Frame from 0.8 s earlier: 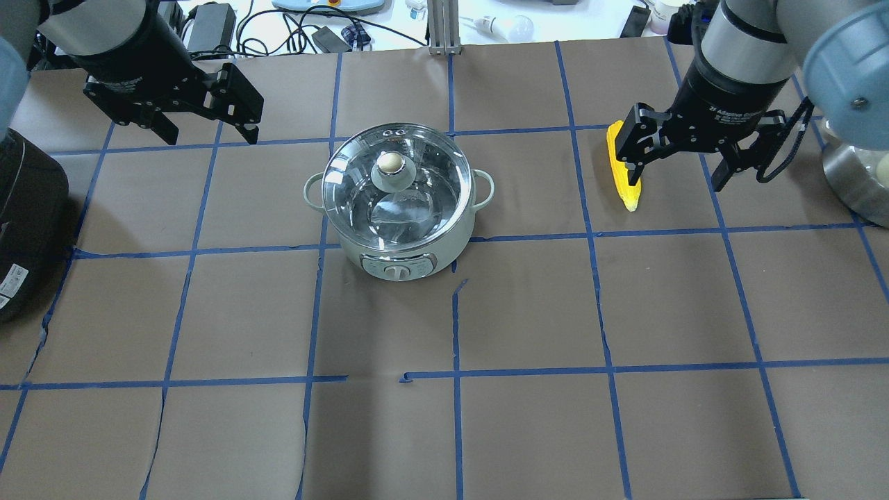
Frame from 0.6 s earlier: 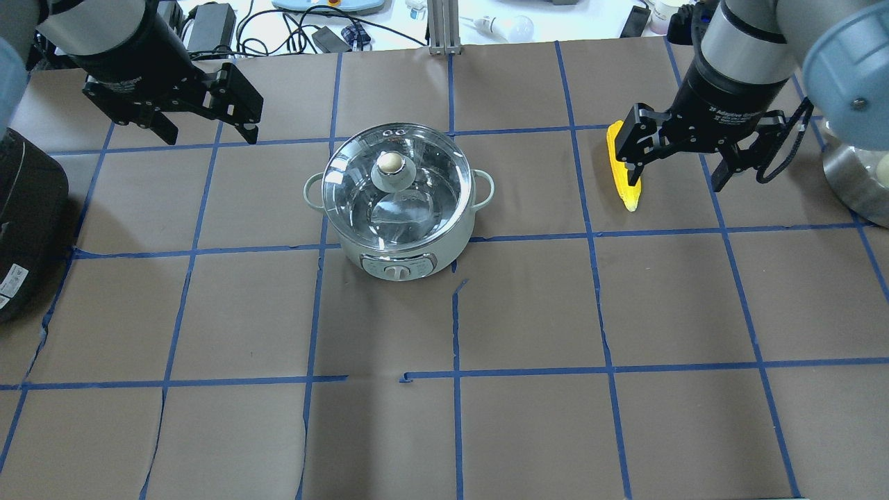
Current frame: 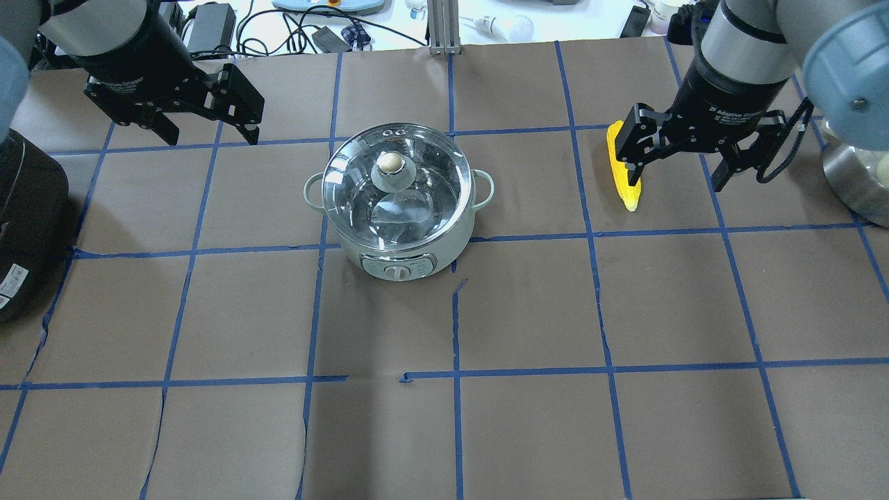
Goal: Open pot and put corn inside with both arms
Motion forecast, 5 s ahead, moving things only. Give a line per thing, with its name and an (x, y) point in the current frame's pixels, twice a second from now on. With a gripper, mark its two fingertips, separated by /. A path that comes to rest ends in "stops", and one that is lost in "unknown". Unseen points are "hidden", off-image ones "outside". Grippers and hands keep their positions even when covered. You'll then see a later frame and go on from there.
glass pot lid: (397, 186) (397, 186) (397, 186) (397, 186) (397, 186) (397, 186) (397, 186) (397, 186) (397, 186) (388, 180) (308, 168)
robot's left gripper: (180, 140)/(254, 138) (181, 139)/(254, 137) (188, 134)/(261, 131) (194, 134)/(267, 130) (285, 117)/(351, 110) (343, 133)/(401, 125) (363, 157)/(418, 150) (368, 166)/(418, 161) (379, 168)/(410, 165) (375, 160)/(405, 156) (288, 137)/(320, 133)
robot's right gripper: (634, 180)/(711, 185) (634, 180)/(711, 185) (634, 180)/(711, 185) (635, 181)/(712, 186) (639, 181)/(716, 185) (641, 180)/(719, 184) (638, 176)/(712, 180) (634, 149)/(697, 151) (617, 146)/(670, 144) (605, 156)/(653, 154) (603, 162)/(642, 161)

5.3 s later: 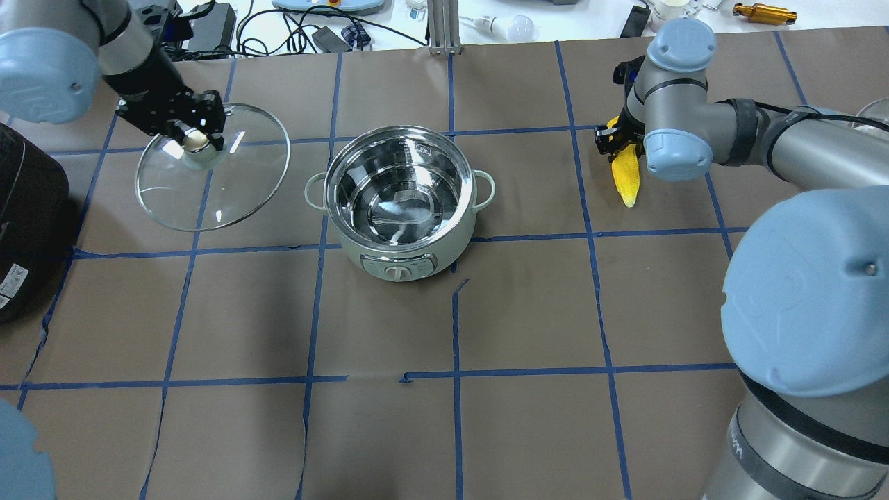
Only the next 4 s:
glass pot lid: (213, 167) (174, 211) (186, 245) stops
yellow corn cob: (624, 161) (608, 127) (496, 134) (417, 180) (407, 198) stops
robot's left gripper: (196, 145)/(225, 143) (152, 194)/(177, 193) (167, 231)/(191, 231) (165, 237)/(191, 235) (142, 223)/(190, 220) (121, 193)/(176, 189) (135, 159)/(202, 156) (197, 152)/(271, 148) (198, 133)/(272, 128)
robot's right gripper: (614, 157)/(635, 156) (603, 117)/(626, 118) (479, 115)/(501, 114) (402, 173)/(421, 169) (391, 185)/(432, 176) (419, 143)/(475, 133) (534, 103)/(600, 101) (639, 119)/(714, 113) (658, 148)/(735, 142)

